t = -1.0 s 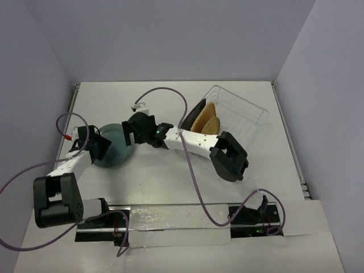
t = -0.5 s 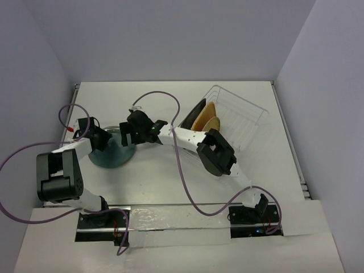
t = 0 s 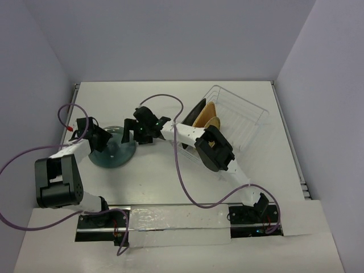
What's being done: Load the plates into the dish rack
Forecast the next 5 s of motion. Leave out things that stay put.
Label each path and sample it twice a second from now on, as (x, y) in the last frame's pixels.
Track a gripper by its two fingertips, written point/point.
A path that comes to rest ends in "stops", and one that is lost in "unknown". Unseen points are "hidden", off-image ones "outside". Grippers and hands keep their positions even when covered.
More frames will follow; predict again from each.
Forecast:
teal plate: (112, 147) (112, 147) (111, 147) (108, 146) (110, 141) (130, 122) (170, 95) (213, 93) (236, 95) hidden hidden
robot's left gripper: (106, 145)/(111, 136) (102, 146)/(108, 137) (103, 141)/(108, 132) (104, 138)/(109, 130) (95, 131)/(104, 116) (78, 116)/(88, 100) (89, 114)/(101, 102) (99, 104)/(112, 100) (105, 103)/(118, 99) (116, 101)/(129, 98) (120, 101)/(134, 97)
robot's right gripper: (122, 143)/(138, 144) (121, 142)/(136, 145) (120, 142)/(131, 145) (125, 146)/(125, 146) (123, 138)/(124, 138) (133, 122)/(134, 122) (179, 90)/(180, 89) (221, 94)/(221, 94) (256, 86)/(257, 85) (251, 119)/(251, 118) (245, 123)/(245, 122)

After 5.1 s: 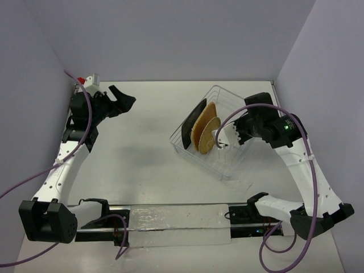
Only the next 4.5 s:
teal plate: hidden (241, 129) (235, 133) (230, 137) (227, 138) (225, 139) (221, 138) stops
robot's left gripper: (120, 102)/(134, 98) (117, 103)/(132, 98) (115, 104)/(131, 98) (113, 104)/(129, 99) (113, 106)/(128, 101) (110, 107)/(126, 102) (108, 108)/(125, 102) (105, 108)/(121, 102) (97, 121)/(112, 111) (95, 121)/(110, 111)
robot's right gripper: (242, 122)/(242, 121) (235, 127)/(235, 127) (230, 134)/(229, 133) (224, 141)/(223, 141) (221, 144)/(218, 142) (218, 145)/(210, 140) (204, 151)/(195, 145) (180, 127)/(184, 102) (240, 96)/(265, 102) (256, 119)/(274, 132)

